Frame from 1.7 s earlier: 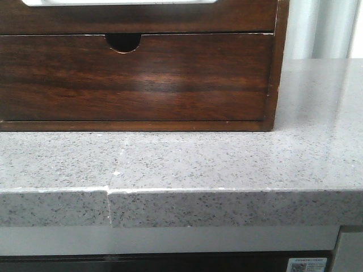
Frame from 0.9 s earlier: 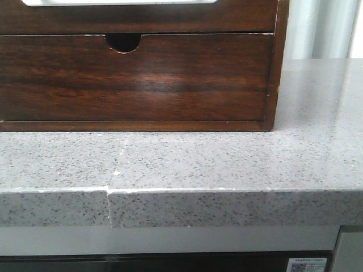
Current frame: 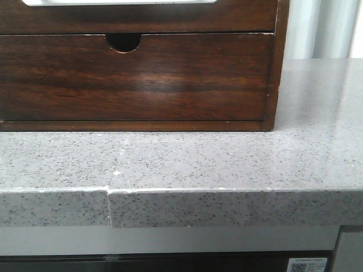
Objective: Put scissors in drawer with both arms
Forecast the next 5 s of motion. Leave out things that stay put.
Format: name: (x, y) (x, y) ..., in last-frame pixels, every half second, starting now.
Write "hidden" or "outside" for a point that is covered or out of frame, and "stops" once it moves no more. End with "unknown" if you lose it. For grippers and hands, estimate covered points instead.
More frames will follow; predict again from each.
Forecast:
dark wooden drawer with white handle: (136, 16) (136, 16) (136, 16) (136, 16) (136, 16) (136, 16) (136, 16) (136, 16) (136, 16) (136, 16) (145, 20)

